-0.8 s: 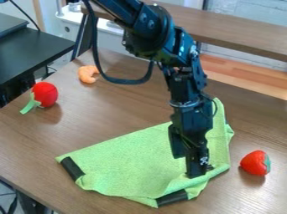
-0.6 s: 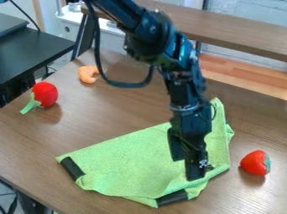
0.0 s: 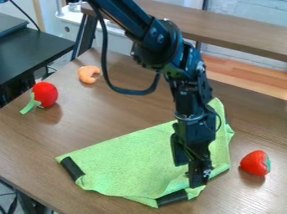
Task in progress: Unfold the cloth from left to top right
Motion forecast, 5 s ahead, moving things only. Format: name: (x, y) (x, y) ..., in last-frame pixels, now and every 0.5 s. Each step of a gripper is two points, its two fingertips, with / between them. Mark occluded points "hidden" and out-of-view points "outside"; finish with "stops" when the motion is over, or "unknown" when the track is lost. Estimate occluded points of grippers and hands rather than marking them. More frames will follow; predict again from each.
green cloth with black tabs: (152, 161) (152, 161) (152, 161) (152, 161) (152, 163) (152, 163) (152, 159) (150, 151) (149, 148) (144, 144) (144, 144)
black robot gripper: (181, 165)/(197, 187) (182, 163)/(198, 184) (183, 169)/(195, 184) (183, 175)/(191, 183) (177, 174)/(182, 178) (163, 153)/(167, 156) (146, 120)/(150, 123) (139, 96)/(143, 99) (140, 87)/(144, 89) (141, 81)/(145, 84) (142, 82)/(146, 84)

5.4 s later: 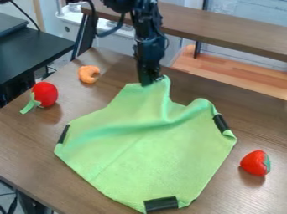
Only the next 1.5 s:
green cloth with black tabs: (145, 145) (144, 140) (144, 138) (144, 141)
black robot gripper: (143, 84)/(147, 86) (134, 73)/(138, 75) (124, 67)/(132, 70) (115, 67)/(131, 73)

